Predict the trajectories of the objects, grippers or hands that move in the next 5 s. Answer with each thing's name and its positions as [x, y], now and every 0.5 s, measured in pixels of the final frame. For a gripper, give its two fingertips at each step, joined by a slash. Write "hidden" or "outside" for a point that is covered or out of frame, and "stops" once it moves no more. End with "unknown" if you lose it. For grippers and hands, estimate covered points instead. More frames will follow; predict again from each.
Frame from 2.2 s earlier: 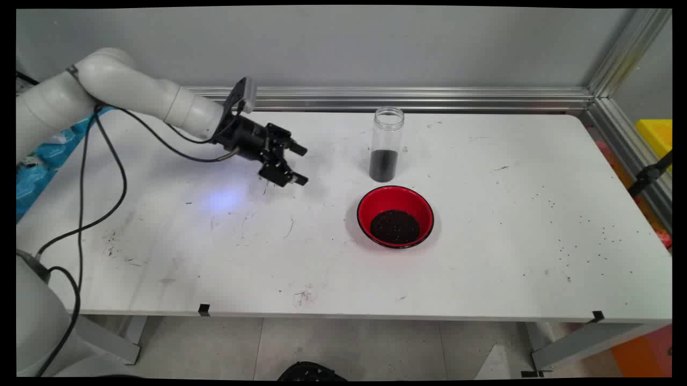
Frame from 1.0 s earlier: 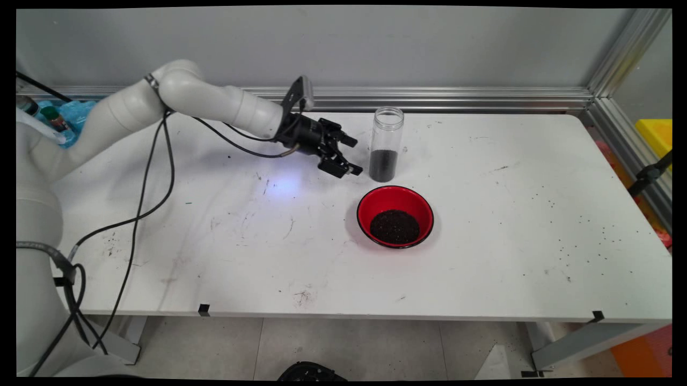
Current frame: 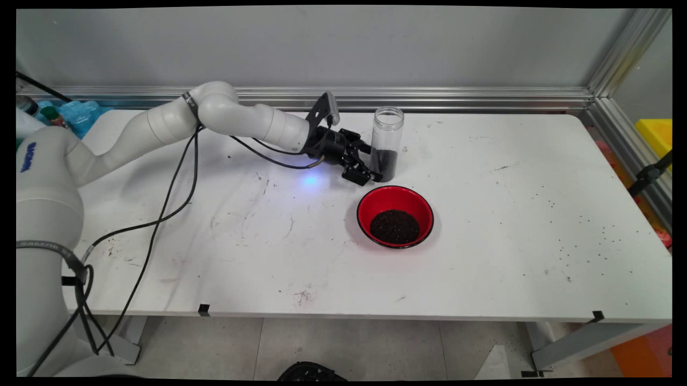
clear plastic jar: [385, 145] [385, 145] [385, 145] [386, 145] [386, 141] [378, 122] [372, 106] [366, 91] [374, 95] [383, 106] [389, 125]
black two-finger gripper: [381, 177]/[378, 151] [385, 179]/[381, 154] [388, 181]/[384, 156] [391, 181]/[386, 159] [391, 176]/[386, 155] [386, 163]/[379, 138] [381, 147]/[376, 122] [376, 131]/[373, 106] [381, 131]/[380, 99] [387, 136]/[390, 95] [393, 139]/[402, 103]

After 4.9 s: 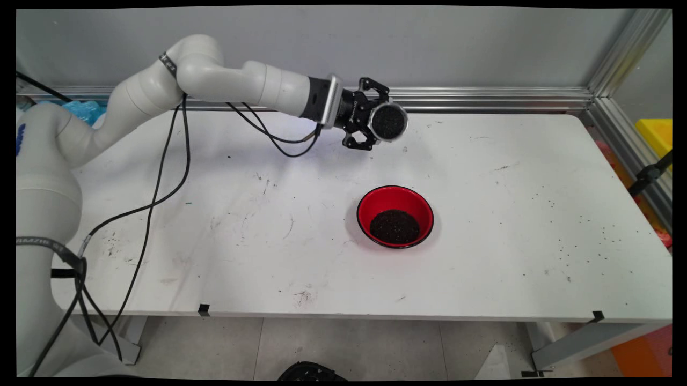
clear plastic jar: [388, 121] [393, 137] [399, 145] [402, 148] [406, 149] [412, 147] [416, 147] stops
black two-finger gripper: [391, 137]/[398, 100] [398, 144]/[412, 111] [406, 143]/[421, 115] [412, 141]/[427, 116] [419, 136]/[432, 113] [426, 130]/[438, 111] [431, 127]/[443, 109] [436, 124]/[448, 108] [438, 122]/[450, 108] [440, 121]/[450, 110] [437, 122]/[447, 113]

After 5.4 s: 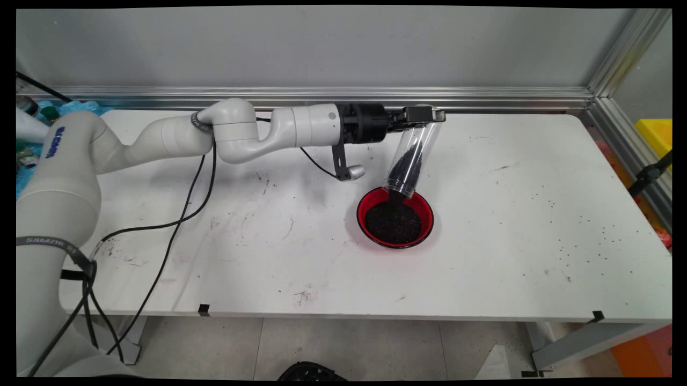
clear plastic jar: [414, 153] [412, 153] [411, 153] [408, 156] [407, 157] [404, 153] [403, 145] [406, 141] [412, 140] [419, 140] [425, 141]
black two-finger gripper: [435, 122]/[444, 116] [434, 122]/[444, 117] [434, 121]/[444, 118] [431, 123]/[441, 120] [428, 125]/[438, 120] [426, 120]/[435, 113] [423, 111]/[433, 105] [426, 105]/[437, 100] [434, 104]/[444, 100] [442, 104]/[452, 101] [448, 106]/[459, 103]

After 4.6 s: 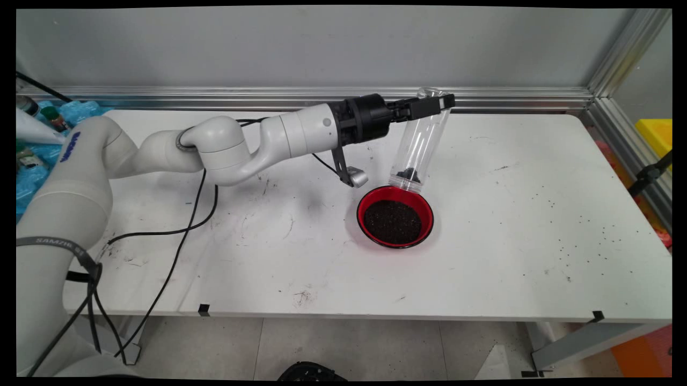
clear plastic jar: [421, 140] [425, 142] [424, 144] [422, 147] [419, 151] [412, 151] [407, 147] [400, 140] [391, 131] [380, 116] [369, 108]
black two-finger gripper: [443, 104]/[454, 101] [449, 106]/[459, 103] [448, 109]/[458, 106] [446, 113]/[455, 108] [441, 119]/[452, 110] [433, 122]/[443, 108] [421, 124]/[433, 105] [404, 125]/[420, 100] [392, 129]/[408, 98] [379, 132]/[389, 95] [370, 138]/[372, 101]

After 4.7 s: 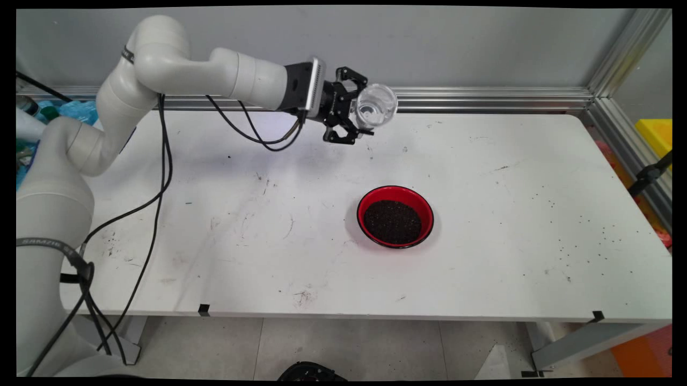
clear plastic jar: [374, 108] [365, 108] [364, 116] [371, 125] [380, 128] [381, 128] [378, 130] [377, 135] [377, 139] stops
black two-finger gripper: [374, 133]/[379, 94] [367, 143]/[365, 106] [367, 155]/[363, 127] [375, 164]/[370, 142] [387, 165]/[380, 145] [390, 164]/[383, 145] [389, 167]/[382, 147] [387, 171]/[381, 151] [386, 173]/[381, 153] stops

